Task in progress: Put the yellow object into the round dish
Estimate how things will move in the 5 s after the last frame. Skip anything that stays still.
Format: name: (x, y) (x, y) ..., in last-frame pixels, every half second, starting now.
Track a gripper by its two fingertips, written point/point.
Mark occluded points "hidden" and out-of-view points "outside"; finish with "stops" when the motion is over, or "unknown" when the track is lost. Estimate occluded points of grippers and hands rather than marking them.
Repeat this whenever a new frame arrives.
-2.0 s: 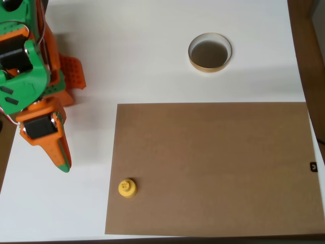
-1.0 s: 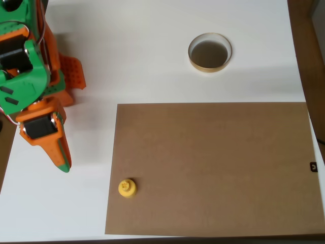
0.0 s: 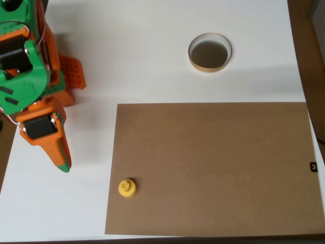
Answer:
gripper: (69, 170)/(69, 170) (69, 170)/(69, 170) (69, 170)/(69, 170) (69, 170)/(69, 170) (69, 170)/(69, 170) (69, 170)/(69, 170) (67, 175)/(63, 188) (86, 159)/(92, 169) (105, 165)/(126, 188) (116, 171)/(136, 196) (119, 176)/(134, 194)

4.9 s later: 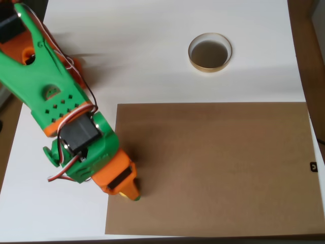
small yellow peg: (127, 188) (127, 188) hidden (142, 139) (153, 87) (162, 65) (182, 50) (202, 45) (209, 43) (215, 44) (215, 44)
gripper: (118, 174)/(135, 195) (122, 179)/(134, 194) (123, 180)/(129, 188) (140, 139)/(149, 142) (150, 91)/(160, 90) (151, 66)/(160, 62) (179, 54)/(188, 50) (197, 52)/(205, 48) (204, 47)/(213, 42) (195, 51)/(220, 39) (170, 58)/(197, 42)

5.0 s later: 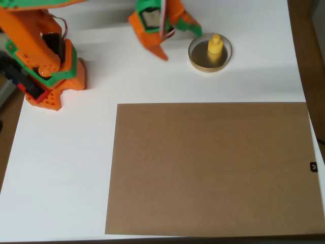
gripper: (170, 58)/(197, 42) (135, 124)/(164, 122) (99, 151)/(112, 160) (93, 158)/(97, 166) (91, 163)/(94, 174) (87, 167)/(87, 173) (81, 168)/(81, 168) stops

